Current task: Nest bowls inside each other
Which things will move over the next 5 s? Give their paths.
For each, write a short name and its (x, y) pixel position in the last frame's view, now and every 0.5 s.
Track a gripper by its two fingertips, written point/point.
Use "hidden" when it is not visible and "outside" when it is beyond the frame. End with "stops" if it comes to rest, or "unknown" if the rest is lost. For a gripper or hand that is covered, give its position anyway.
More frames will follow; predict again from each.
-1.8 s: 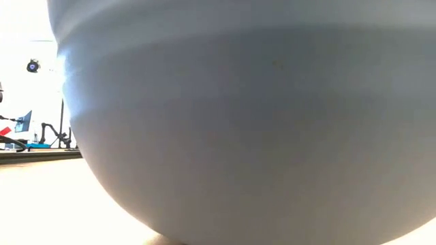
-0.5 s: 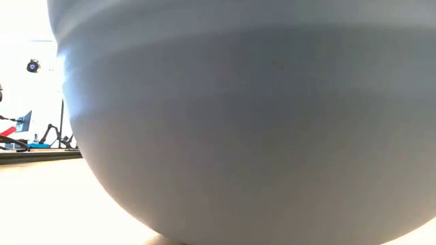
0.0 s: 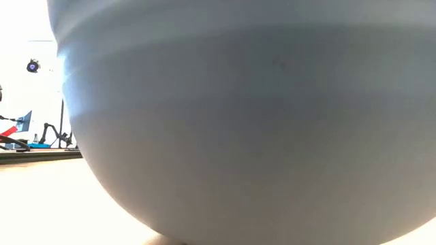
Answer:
blue bowl: (267, 102) (267, 102) (267, 102) (267, 102) (269, 101) (278, 94) hidden hidden (218, 1) (218, 12) (213, 29)
right gripper: outside outside outside outside outside outside outside outside (238, 5)/(243, 13) (235, 17)/(239, 24) (230, 30)/(234, 37)

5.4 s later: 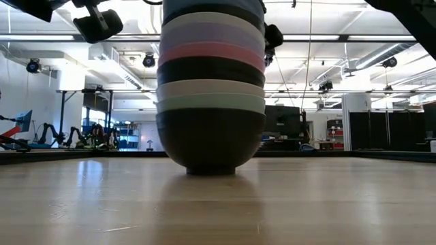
blue bowl: (213, 30) (216, 32) (217, 36) stops
left gripper: outside outside outside outside outside outside outside outside (106, 35)/(112, 52) (95, 56)/(105, 72) (95, 75)/(102, 87)
right gripper: (228, 33)/(233, 40) outside outside outside outside outside outside outside (343, 32)/(341, 38) (339, 56)/(338, 63) (338, 66)/(337, 73)

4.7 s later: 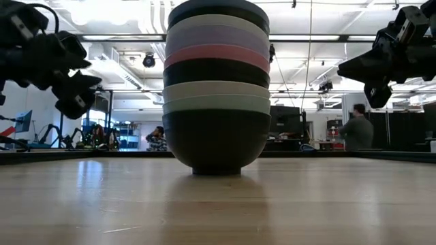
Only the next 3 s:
left gripper: (91, 64)/(102, 80) (97, 83)/(101, 91) (102, 98)/(100, 101) (103, 98)/(101, 101) (103, 97)/(101, 100) (104, 94)/(102, 98) (105, 93)/(103, 97)

